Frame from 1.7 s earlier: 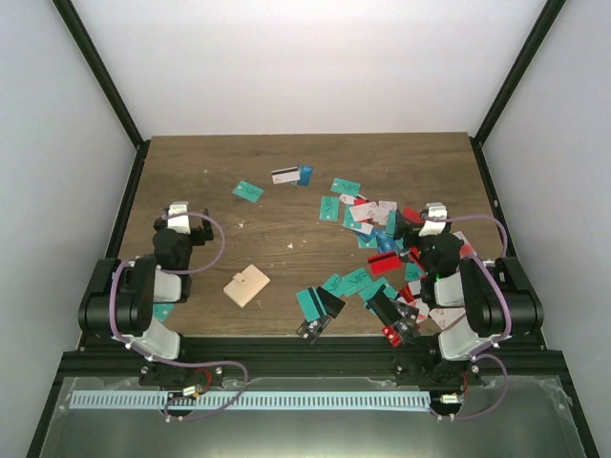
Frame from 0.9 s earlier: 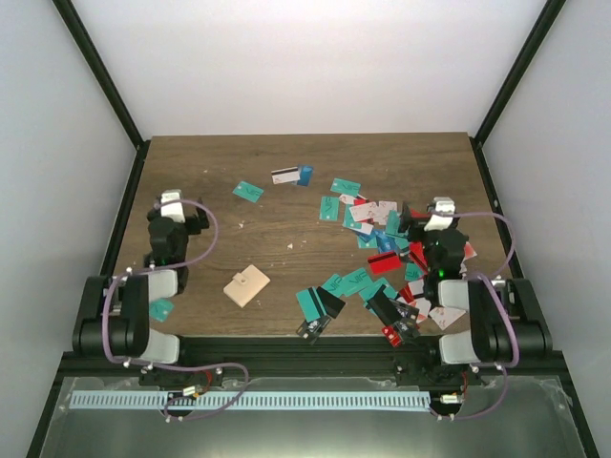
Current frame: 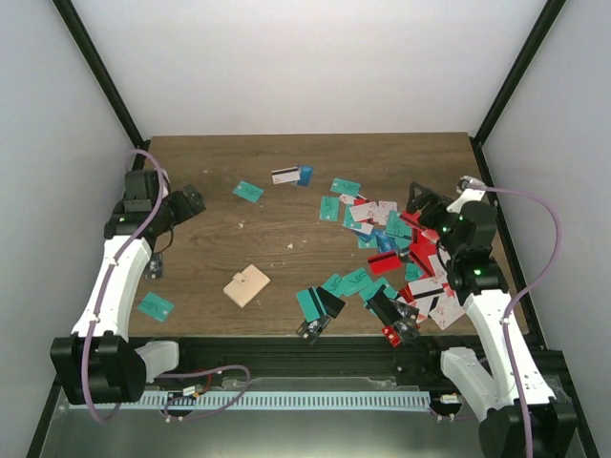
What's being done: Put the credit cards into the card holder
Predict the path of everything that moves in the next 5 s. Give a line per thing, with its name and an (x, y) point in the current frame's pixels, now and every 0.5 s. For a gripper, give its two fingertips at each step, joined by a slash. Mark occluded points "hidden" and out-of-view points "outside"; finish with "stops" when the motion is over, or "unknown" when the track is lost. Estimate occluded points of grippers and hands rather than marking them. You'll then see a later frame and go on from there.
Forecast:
beige card holder: (246, 285) (246, 285) (246, 285) (250, 285) (259, 285) (262, 284) (274, 277) (289, 267) (306, 257) (320, 246) (326, 237)
robot's left gripper: (170, 213)/(201, 196) (195, 258)/(227, 245) (212, 284)/(240, 274) (227, 290)/(252, 283) (238, 284)/(264, 281) (242, 288)/(260, 286) (264, 284)/(265, 284) (277, 274)/(278, 274) (297, 259)/(298, 259) (308, 251)/(308, 251) (313, 244)/(313, 244)
robot's right gripper: (413, 184)/(442, 197) (377, 209)/(403, 223) (352, 246)/(380, 258) (353, 248)/(382, 259) (353, 248)/(381, 259) (352, 248)/(380, 260) (350, 242)/(376, 257) (332, 244)/(355, 258) (310, 259)/(329, 266) (312, 256)/(325, 259) (318, 253)/(322, 255)

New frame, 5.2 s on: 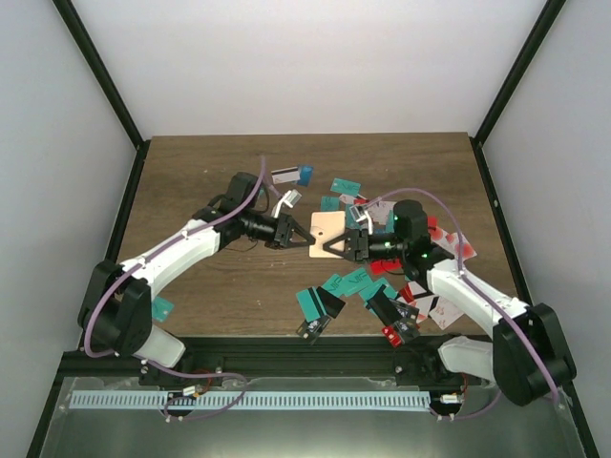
beige card holder: (327, 235) (329, 232) (329, 232) (331, 238) (333, 242) (335, 241) (336, 240) (336, 238) (332, 242) (322, 255) (308, 253)
robot's left gripper: (314, 242)/(314, 242) (315, 240)/(316, 239) (303, 214)/(325, 219) (302, 223)/(329, 236) (303, 226)/(329, 241) (260, 227)/(286, 237) (297, 232)/(321, 241) (315, 237)/(329, 241) (319, 238)/(320, 238) (299, 257)/(300, 257) (288, 255)/(289, 255)
robot's right gripper: (324, 246)/(327, 248) (331, 242)/(333, 243) (331, 241)/(332, 241) (333, 249)/(334, 250) (335, 252)/(336, 254) (336, 251)/(338, 251) (338, 249)/(340, 250) (338, 247)/(340, 248) (337, 249)/(338, 249) (321, 267)/(323, 268) (308, 257)/(312, 259)

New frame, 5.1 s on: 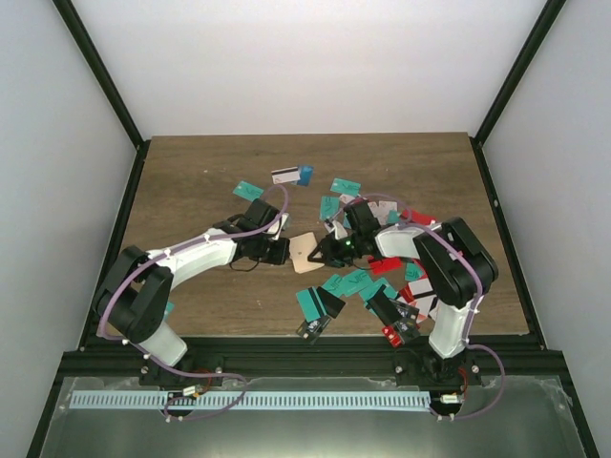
robot's left gripper: (288, 255)/(288, 255) (288, 257)/(289, 257) (292, 254)/(293, 254) (295, 248)/(296, 248) (295, 248)/(296, 248) (294, 251)/(294, 251) (292, 253)/(292, 253) (282, 260)/(282, 260) (265, 260)/(266, 260) (257, 253)/(267, 254) (273, 247)/(286, 249)
robot's right gripper: (309, 259)/(315, 261) (313, 256)/(330, 260) (303, 253)/(324, 254) (298, 254)/(318, 255) (303, 255)/(321, 254) (307, 248)/(324, 247) (310, 247)/(327, 246) (306, 243)/(313, 243) (320, 269)/(323, 270) (320, 270)/(328, 273) (318, 263)/(330, 267)

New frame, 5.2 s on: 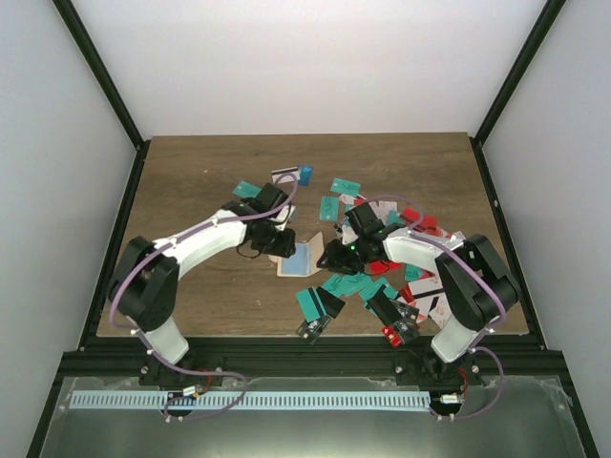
robot's left gripper: (282, 249)/(294, 251) (308, 249)/(318, 251) (308, 252)/(322, 257) (303, 249)/(325, 257) (299, 247)/(323, 255) (282, 294)/(304, 299) (291, 310)/(308, 312) (296, 321)/(309, 323) (301, 325)/(311, 327) (304, 324)/(314, 326) (308, 325)/(317, 327)
robot's right gripper: (318, 264)/(330, 268) (320, 266)/(331, 269) (324, 256)/(335, 259) (339, 278)/(351, 281) (344, 293)/(356, 299) (342, 312)/(355, 323) (329, 342)/(346, 353) (317, 336)/(332, 347) (307, 334)/(318, 344) (302, 335)/(310, 343) (305, 337)/(308, 340)

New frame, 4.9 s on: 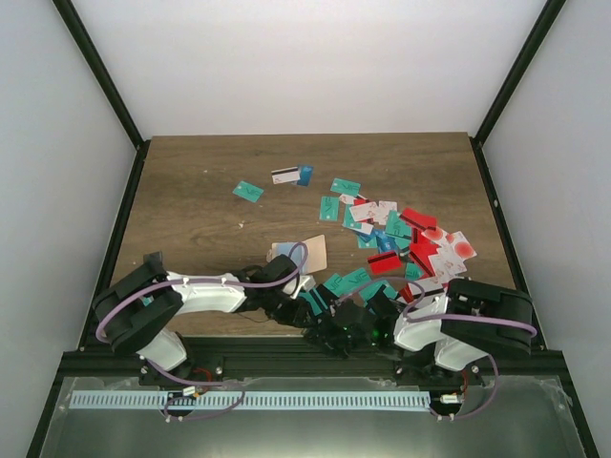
black printed credit card: (318, 328) (328, 329) (336, 286) (326, 258) (313, 236) (289, 244) (303, 240) (309, 224) (310, 220) stops
robot's left gripper: (308, 325)/(317, 327) (307, 331)/(317, 333) (308, 293)/(326, 297) (316, 247)/(327, 248) (316, 238)/(317, 238) (290, 242)/(291, 242) (306, 240)/(306, 240) (313, 222)/(314, 222) stops
robot's right gripper: (305, 337)/(308, 340) (314, 337)/(315, 337) (332, 309)/(332, 309) (312, 261)/(312, 261) (308, 262)/(309, 262) (309, 246)/(322, 249) (300, 243)/(312, 247) (307, 233)/(310, 235) (308, 226)/(309, 228) (321, 221)/(321, 222) (319, 222)/(319, 222)

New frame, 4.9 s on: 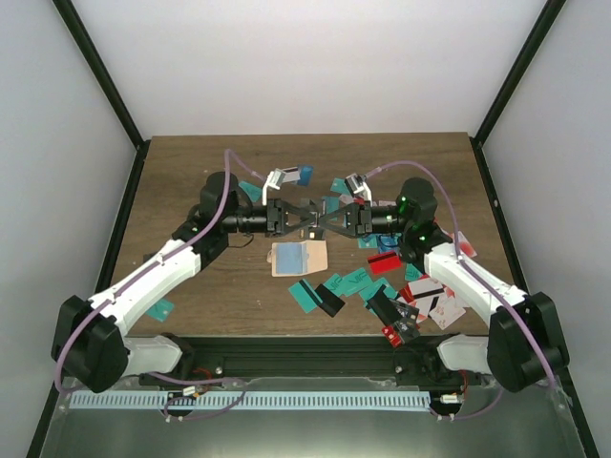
beige card holder: (299, 258) (299, 258) (299, 258) (299, 258) (300, 258) (300, 258) (300, 259) (300, 260) (300, 263) (300, 265) (302, 271)
black printed credit card: (312, 219) (313, 227) (310, 238) (305, 245) (308, 251) (304, 254) (299, 256) (294, 259) (287, 262) (287, 264) (289, 271)
robot's left gripper: (315, 219)/(316, 219) (297, 225)/(310, 223) (283, 249)/(293, 248) (274, 257)/(277, 258) (272, 260)/(273, 260) (273, 261)/(274, 261) (273, 261)/(274, 261) (274, 262)/(274, 262) (274, 264)/(275, 264) (274, 268)/(274, 268) (273, 277)/(274, 277)
robot's right gripper: (319, 221)/(319, 221) (319, 229)/(319, 229) (314, 239)/(314, 239) (308, 245)/(309, 245) (311, 252)/(311, 252) (306, 252)/(306, 252) (302, 258)/(303, 259) (299, 260)/(299, 260) (292, 263)/(292, 263) (291, 266)/(292, 267) (290, 268)/(297, 271)

